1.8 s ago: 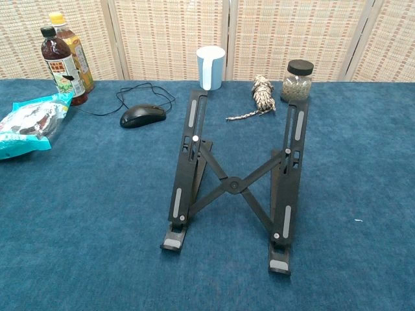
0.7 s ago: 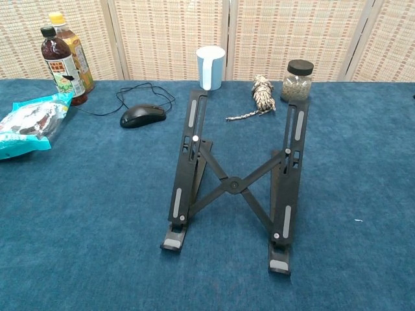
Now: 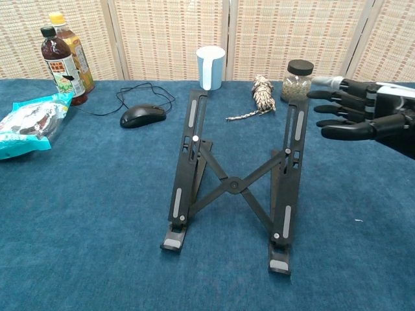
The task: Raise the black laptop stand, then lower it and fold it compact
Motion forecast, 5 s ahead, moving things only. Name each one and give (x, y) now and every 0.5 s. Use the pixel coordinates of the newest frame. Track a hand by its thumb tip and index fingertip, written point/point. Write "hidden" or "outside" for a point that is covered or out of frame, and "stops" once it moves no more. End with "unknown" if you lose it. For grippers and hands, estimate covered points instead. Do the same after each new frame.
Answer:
black folding laptop stand: (235, 181) (219, 177) (220, 177) (226, 182) (218, 186) (215, 190) (215, 191) stops
right robot hand: (322, 132)/(313, 80) (277, 111)/(266, 66) (321, 137)/(272, 65) (378, 175)/(289, 71) (388, 189)/(276, 66) (410, 189)/(284, 56) (367, 195)/(274, 86) (335, 217)/(259, 118) (327, 247)/(256, 150) (324, 256)/(257, 164) (342, 203)/(273, 115)

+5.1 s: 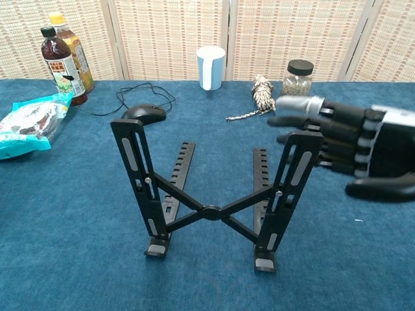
left robot hand: outside (27, 205)/(65, 170) (74, 220)/(114, 182) (95, 233)/(135, 194) (111, 244)/(151, 201) (119, 255)/(162, 208) (118, 270)/(168, 215) (116, 269)/(165, 215) (108, 232)/(151, 174) (78, 176)/(115, 119) (56, 139)/(88, 83)
right robot hand: (347, 189)/(277, 102) (411, 148)/(323, 20) (414, 151)/(328, 20) (414, 154)/(332, 23) (414, 157)/(338, 27) (414, 159)/(342, 30) (414, 161)/(340, 31) (414, 160)/(342, 31) (406, 160)/(337, 36) (359, 168)/(299, 63) (303, 169)/(257, 78)

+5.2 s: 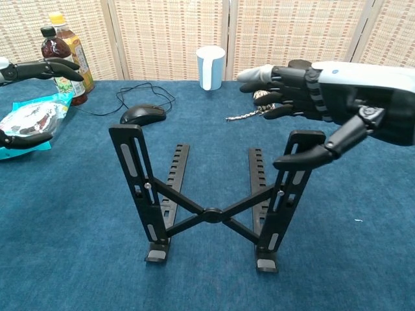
black folding laptop stand: (215, 196) (215, 182) (212, 203) (212, 203) (212, 203) (212, 203) (212, 203) (212, 203) (209, 201) (203, 197) (198, 193)
left robot hand: (51, 136)/(82, 79) (43, 134)/(75, 78) (55, 144)/(89, 96) (98, 166)/(133, 117) (132, 172)/(167, 123) (153, 173)/(187, 126) (158, 175)/(190, 128) (161, 176)/(191, 129) (161, 177)/(191, 130) (162, 179)/(192, 132) (166, 181)/(196, 133)
right robot hand: (274, 164)/(238, 77) (270, 116)/(257, 38) (315, 106)/(276, 0) (329, 173)/(270, 73) (316, 201)/(254, 116) (297, 212)/(237, 136) (284, 217)/(227, 145) (276, 219)/(221, 149) (268, 218)/(214, 149) (256, 213)/(205, 140) (237, 200)/(189, 124)

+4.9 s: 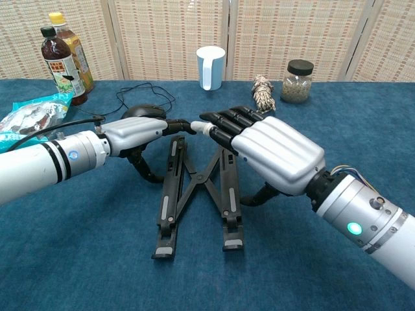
black folding laptop stand: (199, 193) (196, 195) (196, 202) (196, 203) (196, 203) (196, 203) (196, 203) (202, 203) (198, 199) stops
left robot hand: (165, 180)/(195, 133) (171, 183)/(200, 134) (144, 165)/(173, 116) (117, 145)/(142, 95) (108, 143)/(132, 92) (105, 143)/(128, 93) (104, 144)/(127, 94) (104, 145)/(128, 95) (105, 144)/(129, 94) (79, 141)/(101, 88) (43, 141)/(64, 86)
right robot hand: (241, 201)/(192, 126) (225, 196)/(176, 119) (239, 196)/(182, 114) (262, 223)/(174, 167) (252, 229)/(164, 194) (232, 229)/(152, 201) (228, 225)/(154, 198) (220, 218)/(163, 198) (215, 206)/(159, 178) (261, 176)/(204, 122) (331, 148)/(290, 78)

